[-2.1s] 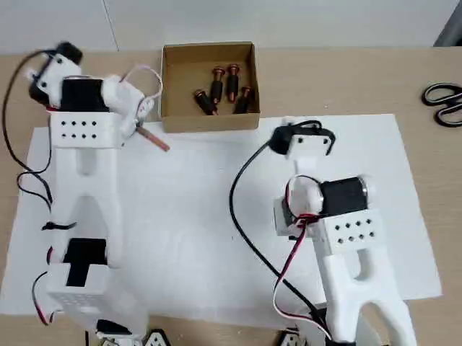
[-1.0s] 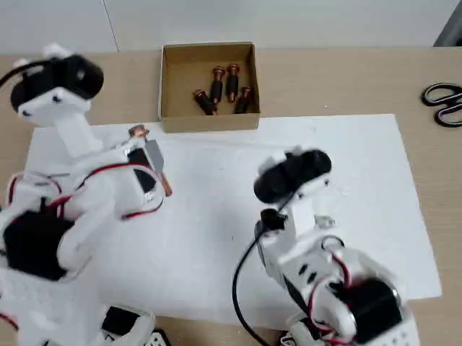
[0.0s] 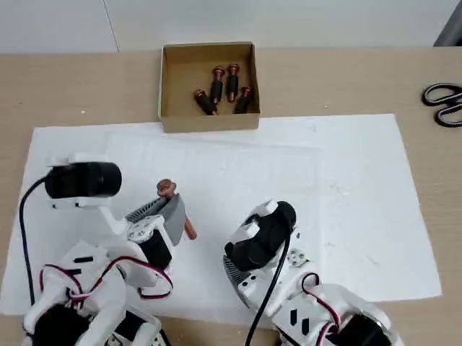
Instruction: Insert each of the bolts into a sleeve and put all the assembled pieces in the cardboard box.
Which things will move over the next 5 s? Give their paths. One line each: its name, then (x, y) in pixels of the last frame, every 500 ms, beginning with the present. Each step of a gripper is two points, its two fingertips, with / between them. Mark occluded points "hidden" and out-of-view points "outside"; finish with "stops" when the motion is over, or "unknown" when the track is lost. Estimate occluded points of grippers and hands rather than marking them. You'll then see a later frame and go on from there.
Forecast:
copper bolt: (178, 210) (187, 214) (196, 217) (203, 222) (206, 226) (206, 224) (212, 234) (216, 246) (219, 255) (221, 258) (221, 259)
black sleeve: (234, 254) (230, 256) (226, 257) (222, 258) stops
left gripper: (167, 197)/(178, 194) (175, 200)/(187, 198) (183, 204)/(197, 202) (192, 210)/(206, 208) (195, 212)/(209, 211) (195, 210)/(209, 209) (202, 221)/(215, 223) (206, 234)/(218, 239) (205, 233)/(221, 245) (189, 213)/(208, 219) (162, 193)/(172, 193)
right gripper: (224, 257)/(242, 248) (220, 259)/(238, 249) (216, 260)/(233, 250) (213, 260)/(230, 251) stops

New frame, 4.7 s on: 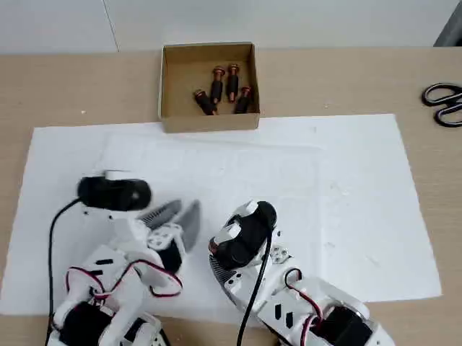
copper bolt: (221, 259) (221, 259) (227, 252) (231, 247) (237, 237) (244, 218) (250, 160) (248, 119) (240, 105) (233, 91) (232, 81)
black sleeve: (222, 259) (222, 259) (228, 253) (232, 247) (238, 238) (245, 219) (250, 163) (248, 122) (241, 108) (233, 93) hidden
left gripper: (180, 201)/(198, 201) (149, 188)/(154, 188) (146, 190)/(152, 190) (144, 191)/(150, 191) (147, 194)/(153, 194) (149, 201)/(155, 202) (141, 206)/(147, 206) (140, 206)/(146, 206) (148, 207)/(154, 207) (156, 207)/(162, 207) (159, 208)/(165, 208)
right gripper: (211, 257)/(229, 250) (211, 257)/(229, 250) (217, 250)/(236, 244) (221, 244)/(240, 238) (226, 233)/(245, 228) (231, 214)/(252, 210) (237, 161)/(258, 157) (235, 124)/(256, 119) (230, 110)/(249, 106) (224, 96)/(242, 92) (223, 88)/(240, 84)

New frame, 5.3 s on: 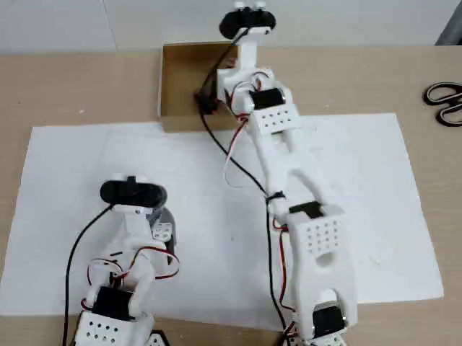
copper bolt: (234, 77) (229, 84) (224, 95) (225, 99) stops
right gripper: (225, 84)/(242, 81) (221, 91)/(238, 87) (215, 98)/(233, 95) (213, 91)/(236, 88) (225, 81)/(249, 78) (246, 76)/(271, 73) (268, 72)/(293, 69) (280, 111)/(301, 108) (290, 161)/(306, 159) (300, 211)/(311, 210) (299, 214)/(309, 213)

